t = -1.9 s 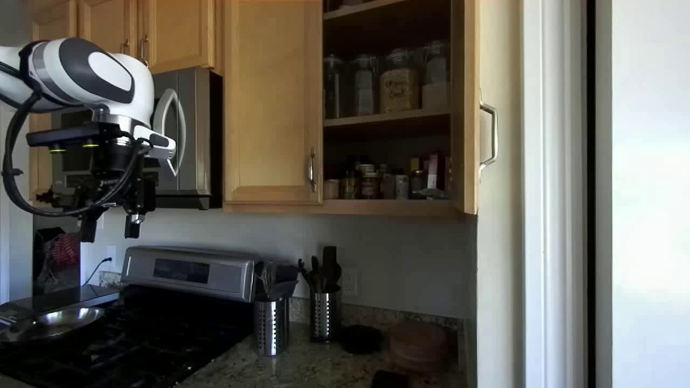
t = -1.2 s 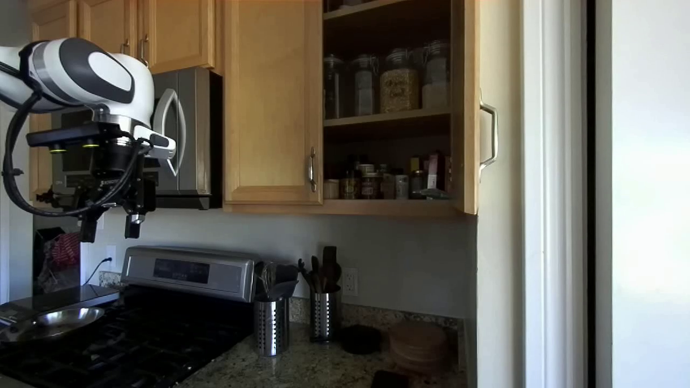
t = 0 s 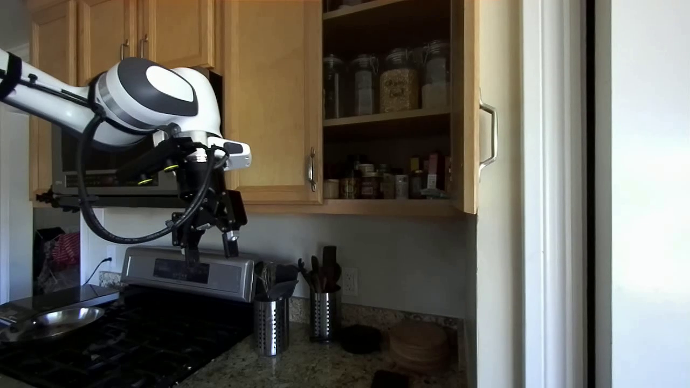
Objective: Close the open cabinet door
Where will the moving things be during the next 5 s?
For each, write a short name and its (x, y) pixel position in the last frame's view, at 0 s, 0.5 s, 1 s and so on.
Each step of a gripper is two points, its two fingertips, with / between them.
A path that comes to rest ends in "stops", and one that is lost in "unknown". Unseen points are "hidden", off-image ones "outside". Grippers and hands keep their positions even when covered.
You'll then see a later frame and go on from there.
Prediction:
gripper: (232, 257)/(196, 268) (232, 257)/(196, 268) (250, 258)/(215, 264) (299, 253)/(265, 257) (333, 255)/(296, 258) (337, 260)/(300, 263) (364, 236)/(325, 239) (400, 194)/(360, 200) (443, 155)/(399, 167) (476, 159)/(429, 170) (495, 171)/(447, 176)

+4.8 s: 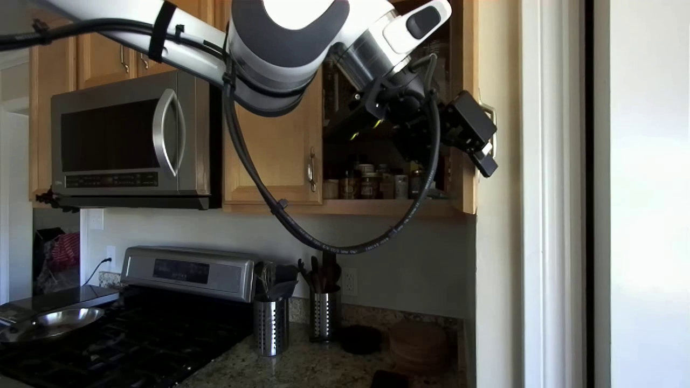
wooden cabinet door with metal handle: (466, 106) (453, 105) (439, 105) (418, 104) (395, 103) (384, 102) stops
gripper: (491, 172)/(443, 178) (491, 159)/(443, 165) (454, 156)/(408, 161) (407, 156)/(365, 157) (332, 165)/(295, 160) (299, 176)/(261, 167) (339, 192)/(302, 186) (353, 202)/(336, 198) (340, 186)/(338, 185) (337, 175)/(336, 174) (334, 175)/(333, 174)

